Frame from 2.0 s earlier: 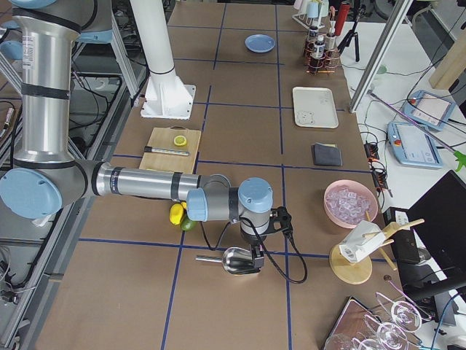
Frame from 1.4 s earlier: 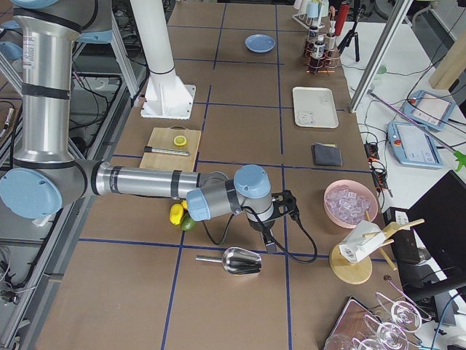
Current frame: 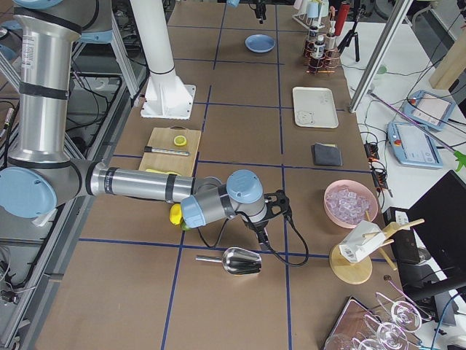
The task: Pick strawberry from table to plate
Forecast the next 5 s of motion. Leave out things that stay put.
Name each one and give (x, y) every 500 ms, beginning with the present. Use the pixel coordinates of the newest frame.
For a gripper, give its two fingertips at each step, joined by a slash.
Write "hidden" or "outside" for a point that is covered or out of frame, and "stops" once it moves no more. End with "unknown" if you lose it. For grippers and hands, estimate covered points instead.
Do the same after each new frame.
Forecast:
blue plate: (260, 43) (260, 43) (259, 44) (258, 49) (258, 69) (255, 86) (248, 98) (247, 101) stops
robot's left gripper: (264, 24)/(261, 28) (259, 36)/(256, 39) (257, 40)/(256, 42) (261, 41)/(261, 42) (265, 54)/(265, 55) (249, 90)/(249, 91) (246, 94)/(246, 95) (247, 94)/(247, 94) (247, 94)/(247, 94) (251, 88)/(250, 91) (269, 55)/(266, 62)
robot's right gripper: (258, 221)/(266, 245) (256, 222)/(263, 246) (255, 222)/(262, 247) (255, 222)/(262, 247) (254, 223)/(261, 247) (254, 223)/(261, 247) (254, 223)/(261, 247) (253, 223)/(261, 247) (254, 223)/(261, 247) (254, 221)/(262, 245) (261, 198)/(269, 222)

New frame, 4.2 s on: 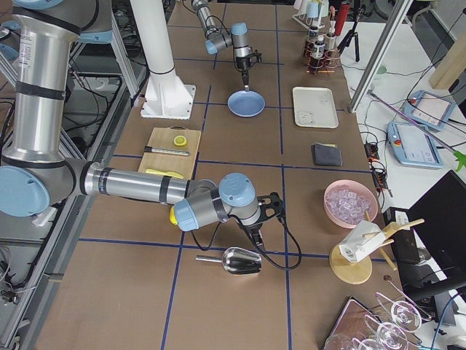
red strawberry: hidden hidden hidden hidden (237, 194) (237, 194) (237, 194) (237, 194) (240, 185) (248, 164) (249, 144)
robot's left gripper: (247, 93)/(247, 94) (258, 76)/(256, 81) (278, 36)/(273, 44) (278, 4)/(275, 10) outside outside stops
robot's right gripper: (254, 222)/(261, 247) (257, 214)/(265, 238) (265, 179)/(274, 202) (265, 159)/(274, 180) (262, 151)/(269, 171) (252, 168)/(257, 186) (245, 181)/(251, 198) (238, 185)/(244, 200) (237, 188)/(241, 197) (246, 169)/(248, 174) (255, 125)/(256, 130)

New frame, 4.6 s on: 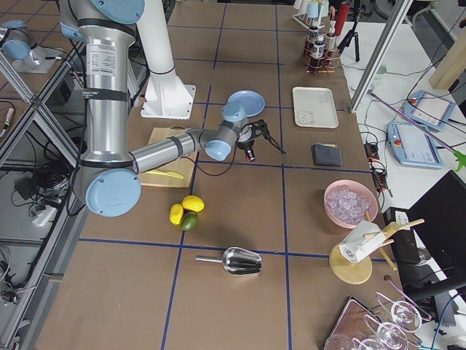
red strawberry: (250, 158) (248, 138) (247, 118) (246, 102) (247, 103) (247, 104) (247, 104) hidden (247, 104) stops
robot's right gripper: (250, 156)/(252, 161) (255, 115)/(256, 119) (251, 100)/(251, 104) (247, 101)/(248, 105) (249, 103)/(249, 106) (250, 102)/(251, 107) (264, 100)/(267, 111) (293, 134)/(302, 147) (284, 196)/(297, 213) (258, 237)/(269, 260) (253, 233)/(260, 257)

